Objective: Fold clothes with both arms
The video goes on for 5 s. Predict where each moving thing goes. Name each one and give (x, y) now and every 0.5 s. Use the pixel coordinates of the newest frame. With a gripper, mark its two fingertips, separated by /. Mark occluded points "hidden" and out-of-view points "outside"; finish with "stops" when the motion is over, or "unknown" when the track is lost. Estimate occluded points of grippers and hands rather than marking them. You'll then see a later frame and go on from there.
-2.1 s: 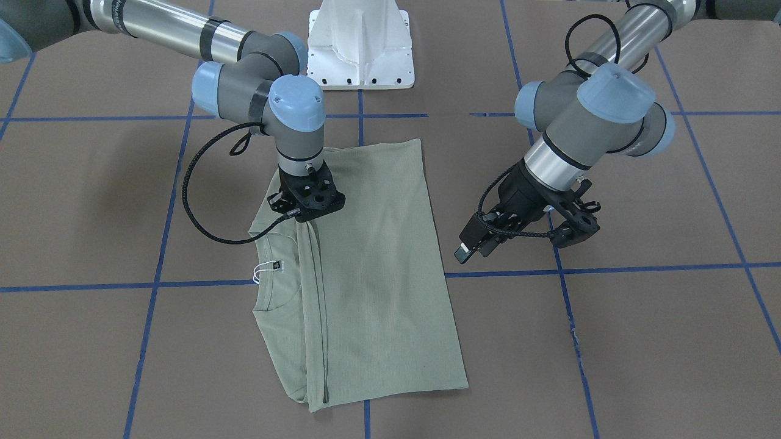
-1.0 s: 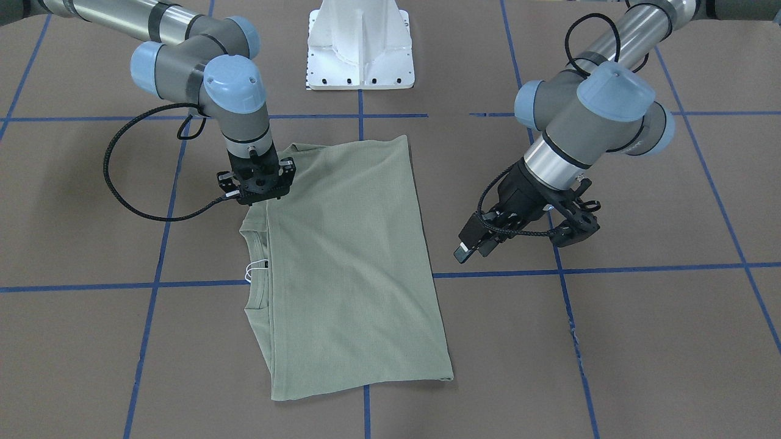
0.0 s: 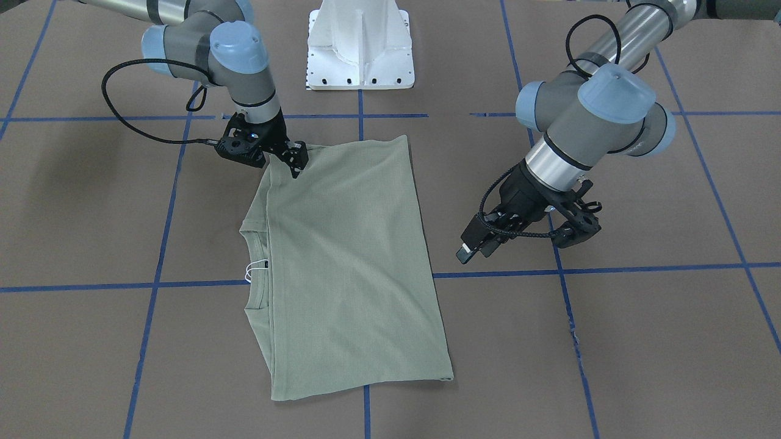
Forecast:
olive green shirt: (345, 271) (345, 271) (345, 271) (344, 269) (342, 266) (339, 258) (335, 251) (332, 244) (332, 244) (332, 241) (332, 223)
robot's left gripper: (482, 255)/(460, 260) (482, 255)/(461, 260) (482, 255)/(461, 260) (483, 255)/(461, 260) (461, 232)/(442, 238) (428, 164)/(410, 170) (407, 130)/(389, 136) (403, 127)/(387, 133) (400, 131)/(391, 135) (393, 126)/(392, 126) (389, 76)/(389, 76)
robot's right gripper: (297, 175)/(264, 166) (288, 176)/(263, 165) (284, 172)/(271, 167) (279, 166)/(277, 165) (275, 152)/(273, 151) (272, 133)/(269, 132) (272, 132)/(270, 131) (272, 132)/(270, 131) (272, 132)/(269, 131) (273, 131)/(271, 130) (272, 105)/(270, 104)

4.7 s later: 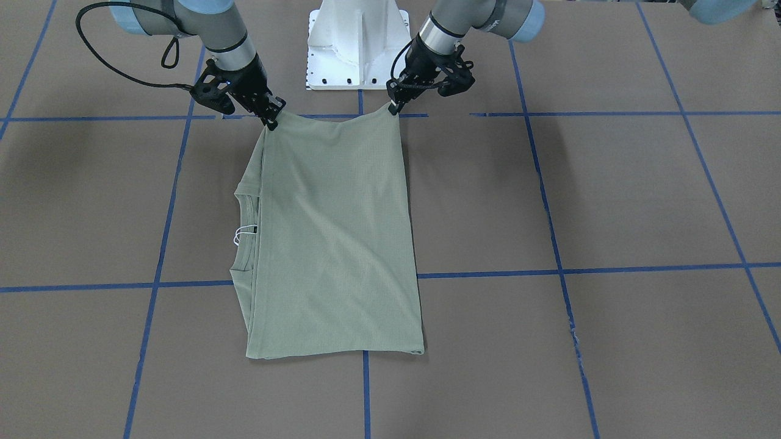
olive green shirt: (332, 240) (332, 214) (332, 191) (337, 216) (340, 238) (339, 244) stops
robot's left gripper: (392, 112)/(392, 112) (386, 63)/(385, 63) (387, 76)/(387, 76) (413, 150)/(413, 150) (421, 225)/(421, 225) (465, 307)/(445, 314) (484, 313)/(461, 318) (592, 285)/(565, 282) (765, 248)/(730, 240) outside outside
robot's right gripper: (274, 127)/(272, 127) (269, 91)/(267, 90) (265, 100)/(263, 99) (266, 172)/(264, 171) (273, 238)/(270, 237) (274, 316)/(254, 311) (233, 335)/(188, 328) (104, 334)/(57, 331) outside outside outside

